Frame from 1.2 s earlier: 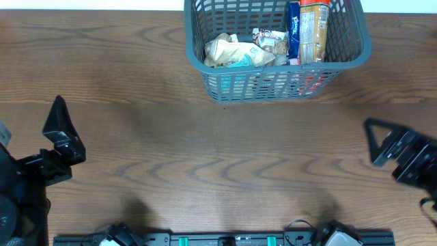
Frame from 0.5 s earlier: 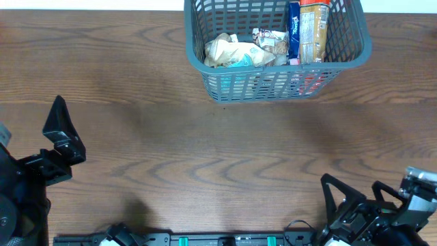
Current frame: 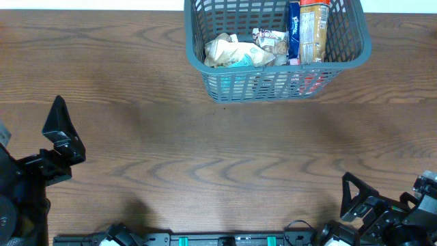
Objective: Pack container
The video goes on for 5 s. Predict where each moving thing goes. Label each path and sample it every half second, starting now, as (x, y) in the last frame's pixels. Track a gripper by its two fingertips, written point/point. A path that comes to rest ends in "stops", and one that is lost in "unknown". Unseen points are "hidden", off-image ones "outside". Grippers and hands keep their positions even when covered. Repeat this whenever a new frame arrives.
robot's left gripper: outside/(56, 101) outside/(56, 101) outside/(56, 101) outside/(56, 101) outside/(56, 101) outside/(56, 101) outside/(56, 101) outside/(56, 101) outside/(56, 101) outside/(56, 101) outside/(66, 106)
robot's right gripper: (356, 175)/(401, 194) (361, 155)/(416, 159) (332, 131)/(381, 125) (319, 127)/(364, 120) (321, 122)/(366, 118) (319, 128)/(363, 126) (315, 132)/(355, 132) (309, 138)/(347, 136) stops

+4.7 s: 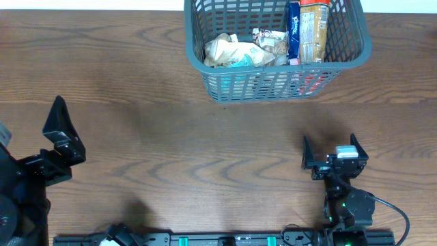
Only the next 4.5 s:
robot's left gripper: outside/(56, 102) (28, 101)/(89, 86) (67, 104)/(121, 107) (87, 130)/(132, 133) (98, 134)/(140, 138) (105, 137)/(144, 141) stops

